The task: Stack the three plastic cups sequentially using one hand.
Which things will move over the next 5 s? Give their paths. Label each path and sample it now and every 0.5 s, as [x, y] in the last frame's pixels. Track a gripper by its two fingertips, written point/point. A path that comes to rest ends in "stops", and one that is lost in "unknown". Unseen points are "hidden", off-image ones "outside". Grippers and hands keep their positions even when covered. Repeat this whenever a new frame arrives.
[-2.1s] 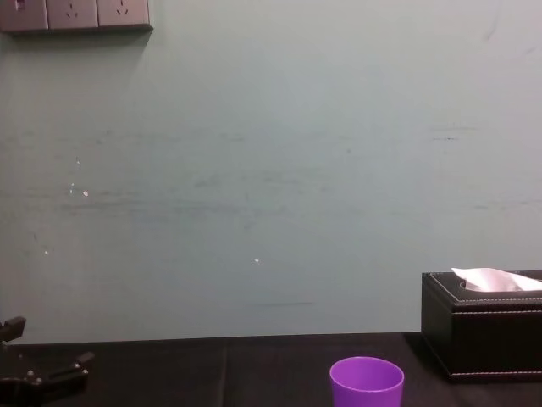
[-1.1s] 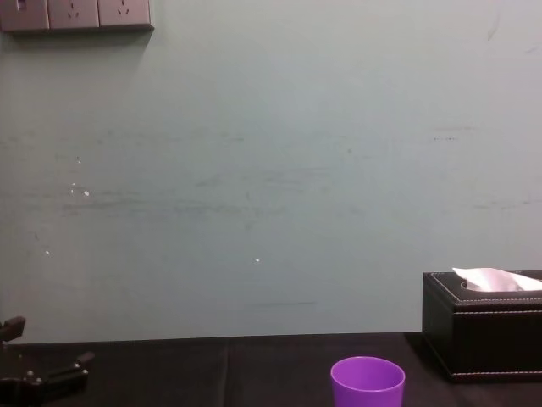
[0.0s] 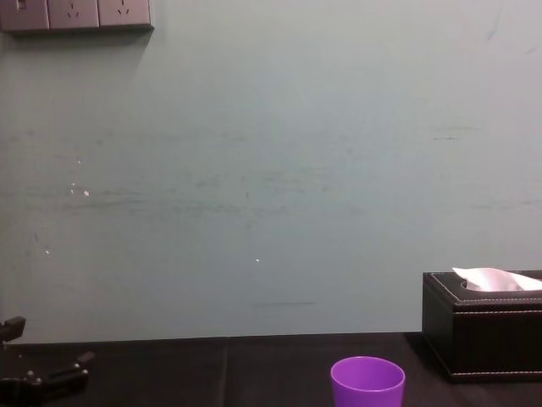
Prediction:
yellow-green plastic cup: hidden hidden [441, 322] [399, 316] [377, 319] [373, 323] [373, 332] [370, 341] [367, 354] [368, 374] [368, 395]
right gripper: outside outside [405, 316]/[445, 293] [364, 310]/[401, 288] [344, 315]/[379, 291] [341, 319]/[375, 295] [341, 328]/[375, 302] [337, 336]/[370, 309] [334, 350]/[367, 322] [332, 352]/[372, 321] [330, 354]/[378, 319]

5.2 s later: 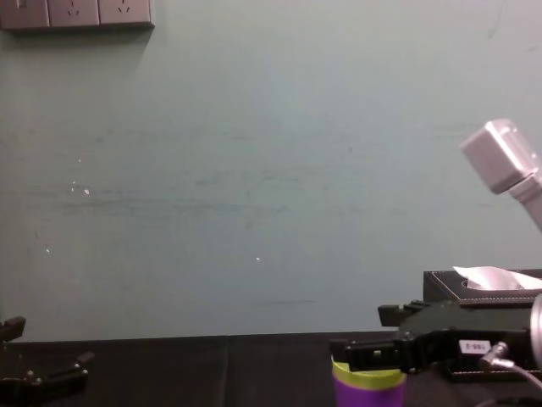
right gripper: [333, 350]/[382, 315] [407, 352]/[462, 322] [451, 354]/[511, 326] outside outside outside outside outside outside outside outside

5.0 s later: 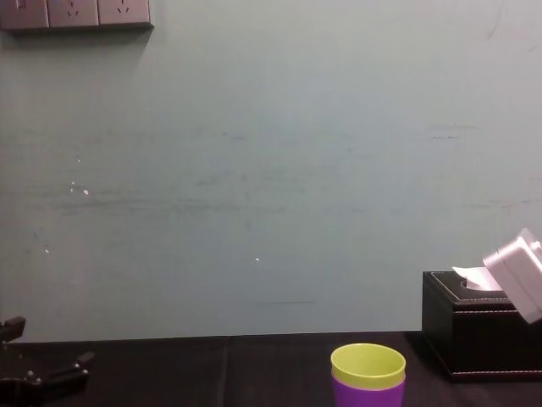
blue plastic cup: hidden [358, 405] [359, 372] [360, 337] [361, 302] [364, 304] [367, 308] [366, 314] [364, 325] [366, 337] [367, 361]
right gripper: outside [324, 405]/[357, 405] [325, 372]/[359, 364] [327, 337]/[360, 322] [329, 302]/[362, 279] [333, 304]/[365, 281] [336, 306]/[368, 284] [335, 312]/[368, 290] [334, 323]/[366, 300] [335, 336]/[367, 311] [333, 337]/[371, 308]

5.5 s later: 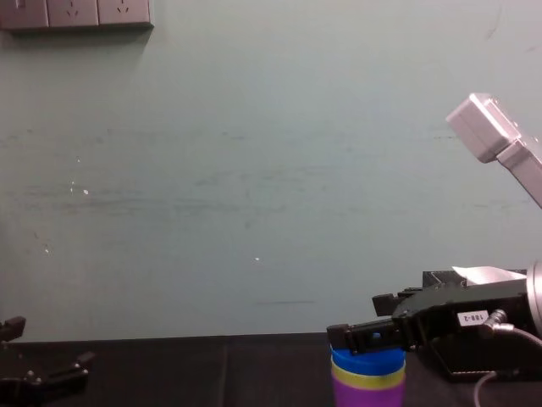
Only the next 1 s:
right gripper: [331, 337]/[376, 305] [417, 311]/[465, 282] [494, 353]/[540, 321]

